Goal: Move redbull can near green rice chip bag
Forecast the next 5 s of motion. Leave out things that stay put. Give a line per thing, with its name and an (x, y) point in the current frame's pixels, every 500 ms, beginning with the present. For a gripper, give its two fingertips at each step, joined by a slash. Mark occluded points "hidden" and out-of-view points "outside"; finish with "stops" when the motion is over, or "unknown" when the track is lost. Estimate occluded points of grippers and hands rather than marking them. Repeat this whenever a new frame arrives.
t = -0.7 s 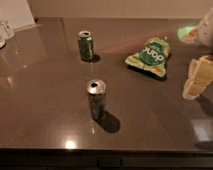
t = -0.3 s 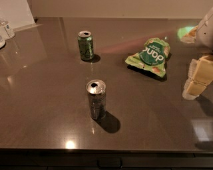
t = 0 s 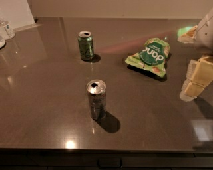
silver Red Bull can: (97, 100) (97, 100) (97, 100) (97, 100) (97, 100) (97, 100) (97, 100) (108, 89) (122, 81) (136, 75) (143, 70)
robot gripper: (184, 98)/(179, 40) (161, 106)/(157, 42) (134, 111)/(133, 45) (112, 114)/(112, 50) (103, 116)/(103, 58) (95, 118)/(94, 66) (92, 108)/(91, 79) (102, 95)/(102, 73) (116, 85)/(116, 66) (130, 77)/(131, 60) (138, 70)/(140, 55)

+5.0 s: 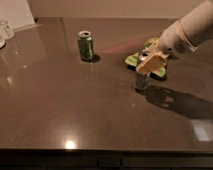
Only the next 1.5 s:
silver Red Bull can: (143, 70) (146, 65) (149, 64) (150, 66)
robot gripper: (138, 70)/(140, 55) (142, 64)/(144, 50) (144, 62)/(146, 49) (146, 65)/(147, 52)

